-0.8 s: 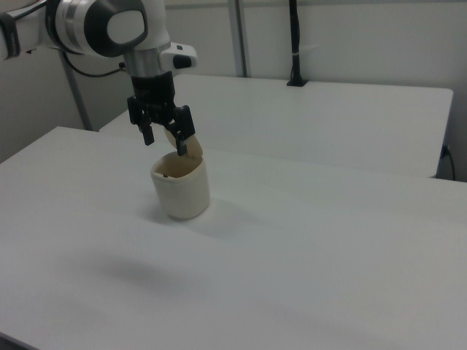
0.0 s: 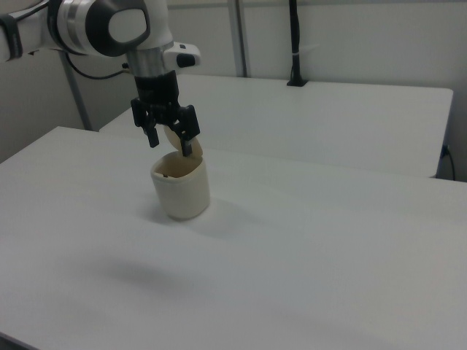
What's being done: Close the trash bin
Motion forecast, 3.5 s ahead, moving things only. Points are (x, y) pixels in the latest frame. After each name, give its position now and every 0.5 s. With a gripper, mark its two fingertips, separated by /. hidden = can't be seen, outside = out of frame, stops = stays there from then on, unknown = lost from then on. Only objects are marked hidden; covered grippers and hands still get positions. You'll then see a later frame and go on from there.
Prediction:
beige trash bin lid: (183, 141) (183, 141) (183, 141) (183, 142) (181, 149) (179, 157) (177, 163) (177, 164)
gripper: (188, 154)/(158, 146) (181, 145)/(171, 143) (179, 122)/(179, 122) (183, 108)/(183, 108) (183, 131)/(182, 131) (174, 148)/(174, 147) (170, 167)/(170, 167) (170, 170)/(170, 170)

